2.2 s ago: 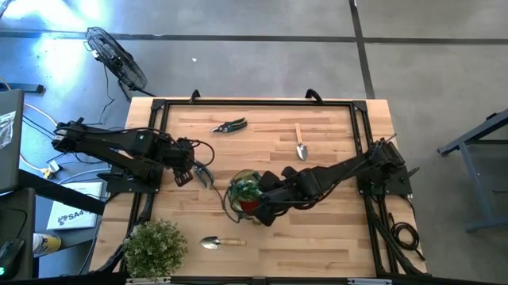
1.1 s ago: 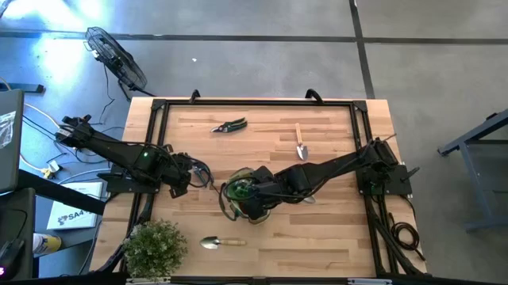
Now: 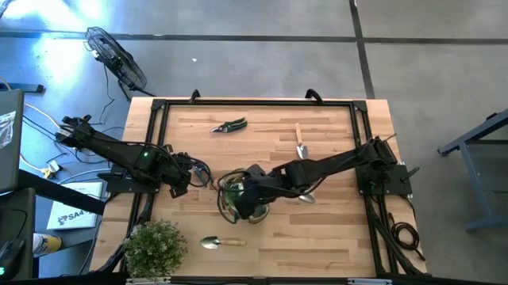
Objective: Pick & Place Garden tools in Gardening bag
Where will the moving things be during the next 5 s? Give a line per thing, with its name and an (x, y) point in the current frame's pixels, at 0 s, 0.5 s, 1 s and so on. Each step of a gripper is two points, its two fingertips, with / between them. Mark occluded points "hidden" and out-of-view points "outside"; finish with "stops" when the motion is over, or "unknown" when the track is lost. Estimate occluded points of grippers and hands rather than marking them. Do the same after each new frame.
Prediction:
green spray bottle: (240, 195) (239, 196) (239, 196) (239, 196) (241, 197) (243, 197) (246, 199) (249, 201) (252, 202) stops
robot's right gripper: (242, 200)/(248, 195) (243, 215)/(249, 211) (237, 202)/(242, 198) (240, 204)/(245, 200) (243, 213)/(248, 209) (251, 219)/(257, 215) (257, 226)/(264, 221) (261, 240)/(268, 236) (271, 254)/(276, 249) (288, 193)/(293, 184) (290, 183)/(295, 175)

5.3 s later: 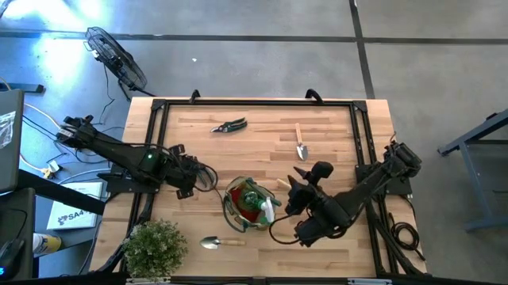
teal-handled garden snips: (202, 176) (215, 190) (227, 204) (231, 205) (232, 204) (234, 203) (235, 201) (235, 199) (235, 196) (234, 192) (223, 178)
robot's left gripper: (193, 165)/(195, 176) (202, 170)/(200, 180) (203, 179)/(196, 186) (202, 178)/(197, 185) (205, 182)/(201, 186) (201, 182)/(200, 183) (197, 172)/(196, 173) (194, 170)/(193, 172) (204, 170)/(203, 171) (213, 171)/(212, 173) (212, 166)/(212, 168)
robot's right gripper: (290, 172)/(294, 165) (306, 160)/(311, 152) (310, 168)/(315, 161) (303, 175)/(308, 168) (302, 178)/(307, 170) (302, 179)/(306, 171) (302, 179)/(306, 171) (303, 181)/(307, 173) (303, 180)/(307, 172) (310, 254)/(306, 244) outside/(289, 275)

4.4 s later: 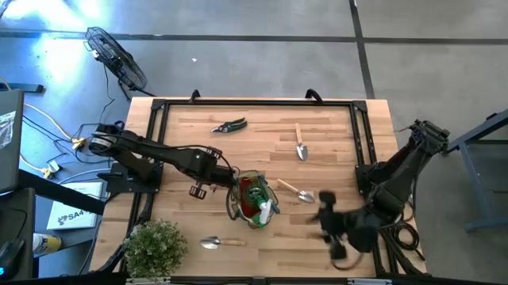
teal-handled garden snips: (235, 194) (228, 182) (204, 173) (184, 210) (193, 239) (204, 243) (215, 234) (230, 251) (245, 267) (248, 249) (248, 226)
robot's left gripper: (211, 172)/(210, 174) (215, 168)/(214, 170) (209, 172)/(209, 174) (181, 218)/(180, 220) (181, 255)/(179, 256) (201, 250)/(200, 252) (211, 240)/(209, 242) (212, 239)/(209, 242) (225, 215)/(216, 231) (222, 216)/(213, 231) (209, 233)/(198, 247)
robot's right gripper: (306, 235)/(304, 225) (296, 275)/(291, 265) outside/(261, 279) (249, 277)/(245, 266) (222, 255)/(220, 244) (216, 243)/(213, 233) (216, 239)/(214, 229) (215, 234)/(214, 231) (239, 257)/(238, 254) (252, 250)/(253, 247) (246, 223)/(248, 220)

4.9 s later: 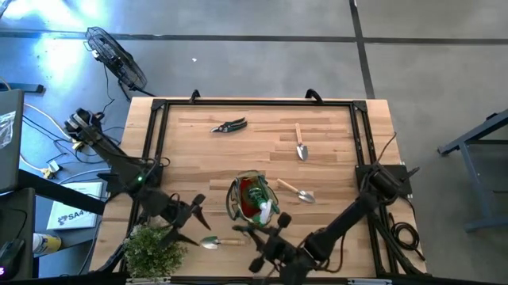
green spray bottle: (258, 199) (259, 195) (261, 192) (261, 196) (262, 200) (261, 199) (264, 199) stops
green gardening bag: (252, 199) (253, 196) (254, 194) (255, 198) (256, 202) (256, 203) (257, 203) stops
teal-handled garden snips: (247, 227) (251, 220) (255, 214) (258, 218) (261, 221) (263, 222) (273, 218) stops
robot's right gripper: (247, 227)/(248, 224) (249, 215)/(251, 213) (254, 215)/(255, 213) (261, 222)/(262, 220) (264, 220)/(266, 217) (268, 220)/(270, 217) (277, 216)/(279, 213) (285, 215)/(287, 213) (285, 215)/(287, 212) (280, 219)/(285, 212) (282, 213)/(288, 205)

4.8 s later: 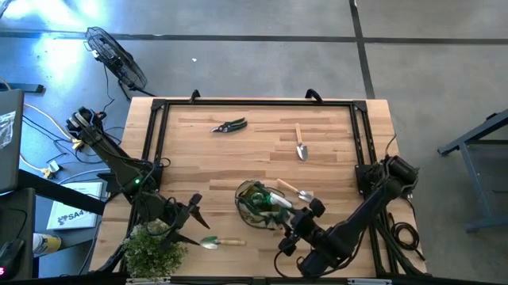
teal-handled garden snips: (277, 217) (275, 216) (274, 216) (274, 217) (276, 218) (279, 211) (280, 206) stops
robot's left gripper: (209, 230)/(199, 246) (213, 209)/(208, 225) (222, 171)/(223, 186) (237, 173)/(238, 185) (237, 193)/(235, 206) (238, 217)/(234, 230) (229, 205)/(226, 219) (230, 160)/(230, 175) (223, 116)/(227, 127) (231, 123)/(235, 134) (231, 130)/(235, 140)
robot's right gripper: (279, 216)/(286, 208) (277, 236)/(280, 228) (256, 270)/(257, 268) (255, 265)/(255, 265) (274, 231)/(274, 231) (289, 208)/(289, 208) (297, 217)/(297, 217) (294, 236)/(295, 235) (298, 247)/(300, 243) (300, 249)/(302, 244) (298, 243)/(299, 239)

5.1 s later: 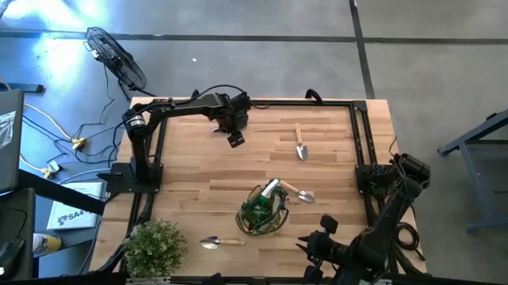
dark green pruning shears: (230, 126) (230, 126) (230, 126) (230, 126) (231, 125) (231, 125) (231, 125) (230, 125) (219, 129) (211, 152) (208, 186)
robot's left gripper: (232, 131)/(236, 140) (234, 129)/(238, 139) (237, 127)/(241, 137) (233, 129)/(237, 138) (235, 128)/(239, 137) (235, 121)/(240, 131) (235, 121)/(239, 130) (231, 128)/(235, 136) (226, 135)/(227, 137) (201, 138)/(202, 140) (204, 180)/(205, 182)
robot's right gripper: (296, 241)/(298, 237) (277, 237)/(279, 233) (261, 246)/(262, 242) (258, 251)/(259, 246) (259, 251)/(259, 246) (259, 251)/(259, 246) (259, 251)/(259, 246) (259, 251)/(260, 247) (262, 255)/(262, 250) outside/(267, 281) (302, 270)/(303, 266)

